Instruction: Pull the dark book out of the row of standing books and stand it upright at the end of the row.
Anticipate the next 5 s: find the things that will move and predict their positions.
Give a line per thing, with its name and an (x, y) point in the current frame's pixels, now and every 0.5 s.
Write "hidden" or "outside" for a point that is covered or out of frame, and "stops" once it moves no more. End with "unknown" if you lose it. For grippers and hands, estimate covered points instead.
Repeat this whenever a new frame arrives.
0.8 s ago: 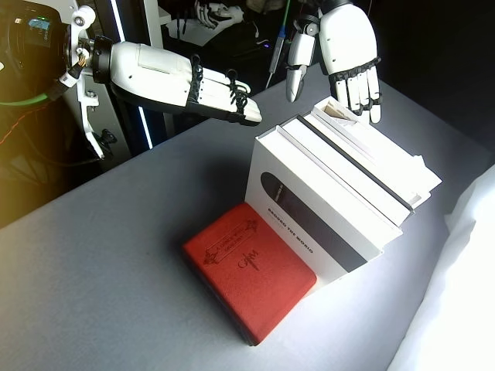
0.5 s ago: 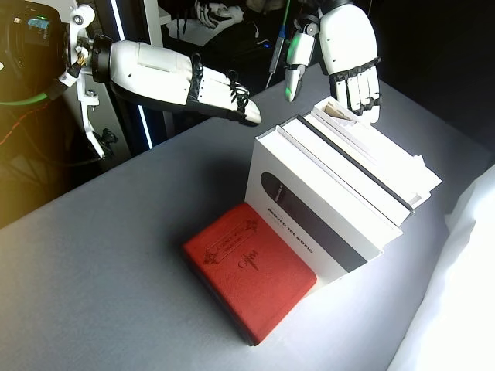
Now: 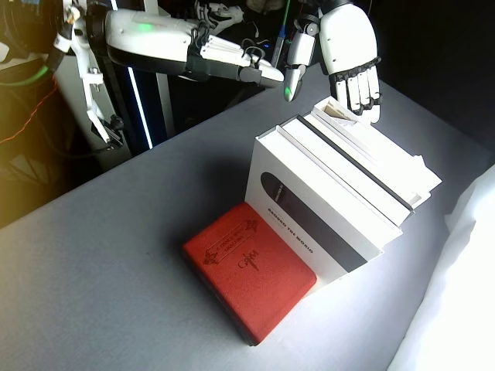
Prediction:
dark hardcover book: (328, 196) (328, 196) (328, 196) (328, 196) (328, 196) (327, 196) (326, 195) (317, 185) (308, 175) (299, 167) (290, 159)
left robot hand: (217, 63) (220, 64) (224, 65) (232, 80) (239, 100) (241, 106) (241, 107) (226, 92) (213, 79) (205, 73) (197, 66)

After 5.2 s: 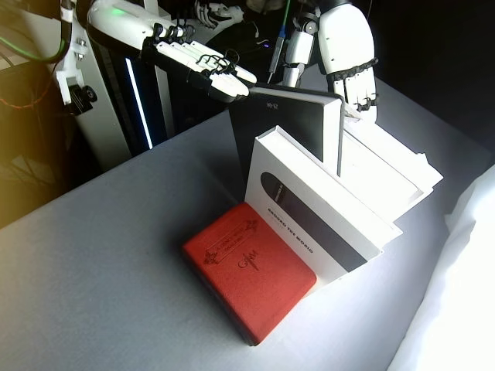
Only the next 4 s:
dark hardcover book: (286, 155) (274, 154) (262, 153) (252, 158) (248, 164) stops
left robot hand: (193, 63) (182, 79) (171, 94) (165, 109) (166, 116) (171, 119) (177, 122) (191, 111) (207, 97)

